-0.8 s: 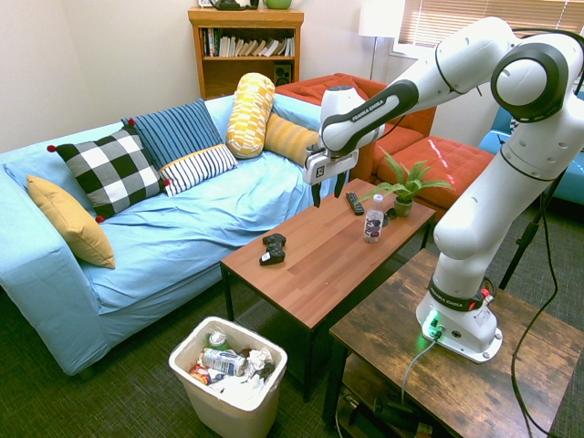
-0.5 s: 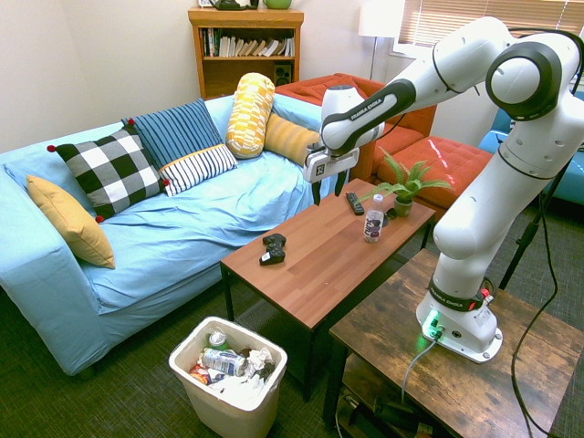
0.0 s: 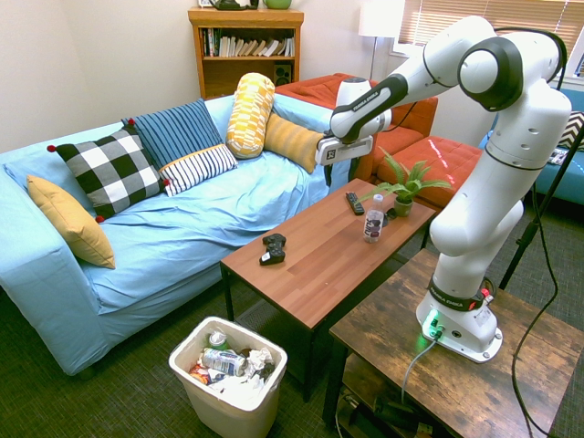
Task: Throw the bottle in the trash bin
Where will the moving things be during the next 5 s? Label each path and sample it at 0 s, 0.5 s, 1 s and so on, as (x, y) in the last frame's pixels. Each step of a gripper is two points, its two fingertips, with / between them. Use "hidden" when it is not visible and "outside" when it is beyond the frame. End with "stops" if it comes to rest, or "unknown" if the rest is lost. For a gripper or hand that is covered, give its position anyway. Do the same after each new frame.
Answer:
clear plastic bottle: (373, 221) (373, 221) (373, 221) (373, 221) (373, 221) (372, 219) (350, 196) (319, 198) (280, 230) (240, 262) (222, 284)
robot gripper: (328, 186)/(350, 181) (358, 188)/(379, 182) (363, 194)/(383, 188) (365, 201)/(385, 195) (367, 206)/(386, 202) (369, 204)/(382, 200) (348, 182)/(360, 179) (317, 185)/(328, 181) (274, 218)/(286, 212) (232, 251)/(243, 243) (211, 274)/(223, 265)

